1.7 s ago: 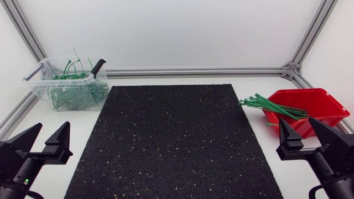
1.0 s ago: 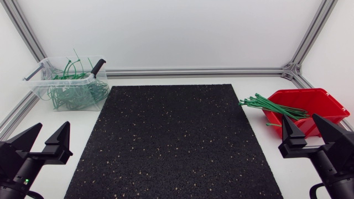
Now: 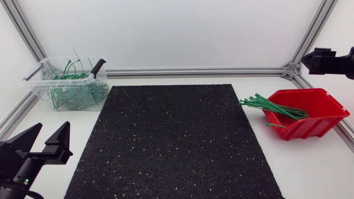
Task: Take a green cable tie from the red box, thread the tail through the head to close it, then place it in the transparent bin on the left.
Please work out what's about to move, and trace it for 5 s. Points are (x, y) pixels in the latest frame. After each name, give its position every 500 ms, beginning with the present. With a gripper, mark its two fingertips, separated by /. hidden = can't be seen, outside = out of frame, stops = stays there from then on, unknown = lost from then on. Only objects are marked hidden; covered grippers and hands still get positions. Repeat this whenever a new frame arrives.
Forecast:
green cable tie: (288, 127) (288, 127) (288, 127) (288, 127) (289, 125) (295, 115) (301, 105) (290, 102) (274, 100) (246, 111) (226, 126)
robot's right gripper: (299, 59)/(333, 60) (293, 87)/(316, 77) (288, 123)/(293, 104) (274, 139)/(275, 125) (273, 128)/(274, 122) (271, 125)/(272, 123) (282, 103)/(282, 103) (304, 62)/(304, 62) (277, 65)/(277, 65) (239, 79)/(239, 79) (218, 85)/(218, 85)

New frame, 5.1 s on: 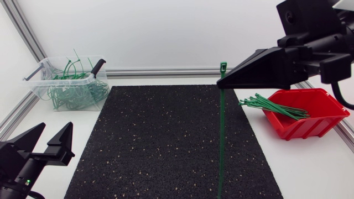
green cable tie: (222, 129) (206, 130) (190, 131) (183, 128) (179, 123) (174, 118) (170, 119) (165, 121) (160, 118) (154, 114) (154, 115)
robot's left gripper: (46, 124)/(75, 124) (48, 124)/(77, 124) (49, 124)/(78, 124) (49, 124)/(78, 124) (47, 113)/(75, 112) (45, 97)/(75, 95) (74, 89)/(105, 91) (95, 93)/(127, 97) (116, 100)/(147, 104) (133, 93)/(166, 99) (137, 91)/(165, 94)
robot's right gripper: (214, 87)/(214, 87) (191, 92)/(191, 92) (177, 87)/(177, 87) (167, 81)/(167, 81) (168, 81)/(168, 81) (164, 81)/(164, 81) (160, 78)/(160, 78) (155, 80)/(155, 80) (151, 66)/(151, 66) (152, 71)/(152, 71) (151, 71)/(151, 71)

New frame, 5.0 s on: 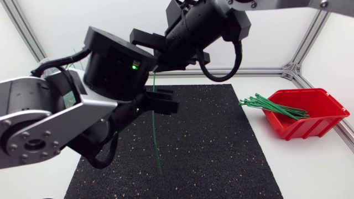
green cable tie: (154, 115) (154, 115) (149, 116) (145, 117) (136, 127) (137, 132) (141, 130) (141, 130) (142, 131) (147, 123) (161, 137)
robot's left gripper: (137, 91)/(165, 94) (144, 90)/(158, 92) (149, 92)/(153, 92) (150, 90)/(150, 90) (141, 101)/(141, 101) (148, 107)/(148, 107) (152, 105)/(152, 105) (153, 108)/(153, 108) (152, 108)/(152, 108) (146, 108)/(150, 110) (145, 105)/(150, 108)
robot's right gripper: (151, 71)/(151, 71) (153, 70)/(153, 70) (153, 70)/(153, 70) (154, 69)/(154, 69) (168, 52)/(176, 55) (167, 65)/(178, 67) (146, 101)/(154, 94) (138, 100)/(144, 93) (140, 96)/(142, 95) (145, 94)/(145, 94) (160, 113)/(160, 113)

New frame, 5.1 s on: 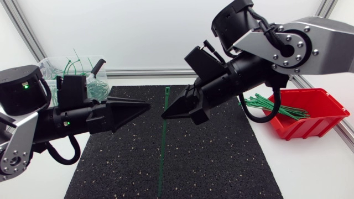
green cable tie: (164, 140) (164, 145) (163, 146) (162, 146) (162, 146) (162, 146) (162, 147) (163, 147) (165, 143) (166, 139) (173, 130)
robot's left gripper: (147, 105)/(151, 108) (155, 106)/(157, 114) (156, 102)/(157, 110) (162, 105)/(162, 112) (162, 105)/(162, 111) (164, 107)/(164, 111) (164, 109)/(164, 110) (164, 109)/(164, 110) (164, 109)/(164, 109) (166, 92)/(166, 92) (175, 80)/(175, 80)
robot's right gripper: (160, 118)/(160, 118) (159, 129)/(159, 129) (157, 124)/(157, 124) (156, 125)/(156, 125) (155, 125)/(155, 125) (155, 126)/(155, 126) (155, 125)/(155, 125) (156, 128)/(156, 128) (156, 127)/(156, 127) (162, 118)/(164, 114) (189, 121)/(193, 102)

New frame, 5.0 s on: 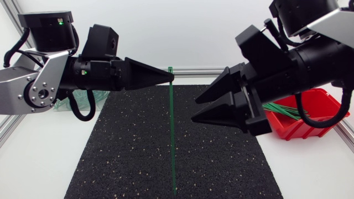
green cable tie: (173, 130) (176, 130) (173, 126) (169, 119) (161, 120) (163, 123) (162, 133) (160, 130) (159, 127) stops
robot's left gripper: (175, 80)/(175, 80) (179, 77)/(179, 77) (175, 73)/(175, 73) (170, 70)/(170, 70) (162, 77)/(162, 77) (166, 85)/(166, 85) (167, 91)/(167, 91) (165, 85)/(165, 85) (164, 84)/(164, 84) stops
robot's right gripper: (189, 121)/(193, 102) (204, 143)/(207, 112) (202, 157)/(197, 125) (185, 149)/(177, 122) (182, 151)/(171, 127) (180, 149)/(169, 125) (172, 147)/(160, 128) (164, 155)/(151, 140) (158, 159)/(151, 153) (154, 162)/(150, 159) (157, 163)/(153, 160)

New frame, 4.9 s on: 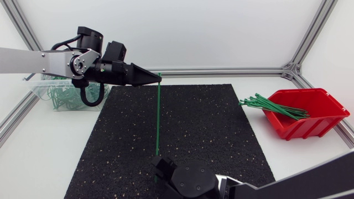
green cable tie: (158, 127) (160, 128) (163, 128) (165, 130) (168, 137) (171, 145) (172, 146) (172, 155) (172, 159) (171, 161) (171, 162)
robot's left gripper: (162, 81)/(162, 81) (162, 81)/(162, 81) (162, 81)/(162, 81) (166, 90)/(166, 90) (166, 100)/(166, 100) (173, 106)/(173, 106) (172, 111)/(172, 111) (170, 111)/(170, 111) (170, 121)/(170, 121) (166, 122)/(166, 122) (168, 123)/(168, 123)
robot's right gripper: (156, 162)/(152, 159) (160, 165)/(158, 163) (159, 165)/(158, 164) (157, 164)/(157, 164) (162, 157)/(162, 157) (165, 172)/(165, 172) (169, 157)/(169, 157) (164, 169)/(164, 169) (161, 164)/(161, 164) (164, 163)/(164, 163) (158, 165)/(158, 165)

